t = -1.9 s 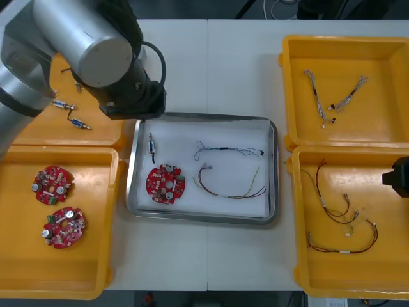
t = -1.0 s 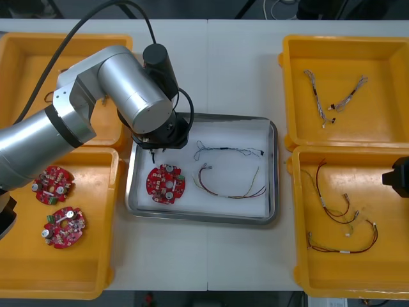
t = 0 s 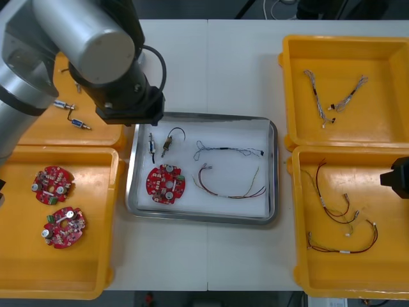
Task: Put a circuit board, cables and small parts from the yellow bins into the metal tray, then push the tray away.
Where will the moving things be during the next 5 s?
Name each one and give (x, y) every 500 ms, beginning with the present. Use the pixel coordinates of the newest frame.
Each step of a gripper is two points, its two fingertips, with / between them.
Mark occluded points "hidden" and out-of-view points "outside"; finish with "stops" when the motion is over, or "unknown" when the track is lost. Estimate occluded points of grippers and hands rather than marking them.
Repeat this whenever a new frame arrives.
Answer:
yellow solenoid with wire: (170, 141) (170, 141) (170, 141) (170, 141) (170, 141) (170, 141) (170, 141) (169, 135) (168, 128) (170, 106) (179, 81)
metal tray: (203, 168) (203, 168) (203, 168) (203, 168) (203, 168) (203, 168) (203, 168) (202, 161) (201, 152) (202, 127) (210, 100)
red circuit board: (166, 184) (166, 184) (166, 184) (166, 184) (166, 184) (166, 184) (166, 184) (165, 177) (164, 169) (166, 143) (175, 116)
blue and silver solenoid: (152, 147) (152, 147) (152, 147) (152, 147) (152, 147) (152, 147) (152, 147) (151, 141) (150, 134) (152, 112) (162, 87)
grey twisted cable: (228, 150) (228, 150) (228, 150) (228, 150) (228, 150) (228, 150) (228, 150) (226, 144) (225, 135) (225, 113) (232, 88)
red, black and yellow cable: (229, 185) (229, 185) (229, 185) (229, 185) (229, 185) (229, 185) (229, 185) (228, 178) (227, 168) (228, 143) (235, 116)
robot's left gripper: (154, 123)/(132, 124) (85, 117)/(63, 115) (35, 135)/(11, 138) (23, 162)/outside (20, 163)/outside stops
robot's right gripper: (381, 181)/(407, 181) (353, 184)/(375, 179) (293, 182)/(311, 168) (237, 202)/(250, 182) (222, 216)/(228, 193) (203, 227)/(207, 205) (202, 228)/(205, 207) (201, 217)/(202, 210) (200, 205)/(200, 199) (204, 173)/(204, 168) (213, 141)/(213, 136)

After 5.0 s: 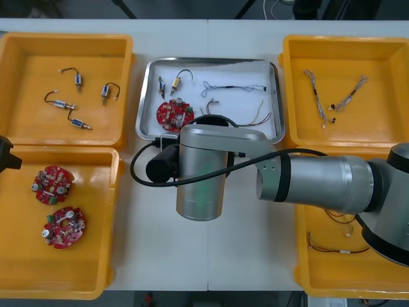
yellow solenoid with wire: (179, 81) (177, 73) (174, 60) (177, 51) (181, 42) stops
metal tray: (210, 100) (208, 91) (204, 77) (206, 68) (209, 59) stops
red circuit board: (175, 116) (173, 105) (169, 92) (173, 82) (176, 74) stops
blue and silver solenoid: (162, 87) (160, 77) (157, 65) (160, 56) (165, 47) stops
grey twisted cable: (232, 88) (231, 81) (226, 67) (228, 58) (231, 51) stops
red, black and yellow cable: (235, 116) (233, 107) (228, 93) (230, 84) (232, 76) (229, 80) hidden hidden hidden hidden (229, 80)
robot's right gripper: (213, 141)/(213, 136) (209, 129)/(209, 125) (205, 114)/(205, 110) (207, 104)/(207, 100) (209, 98)/(210, 89) (199, 108)/(204, 88) (200, 135)/(209, 114) (219, 130)/(236, 112) (254, 125)/(276, 118) (311, 141)/(334, 139) (369, 164)/(394, 166)

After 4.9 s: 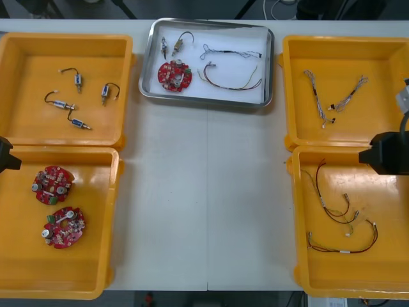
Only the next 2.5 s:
robot's right gripper: (360, 159)/(384, 160) (378, 181)/(404, 184) (383, 184)/(408, 187) stops

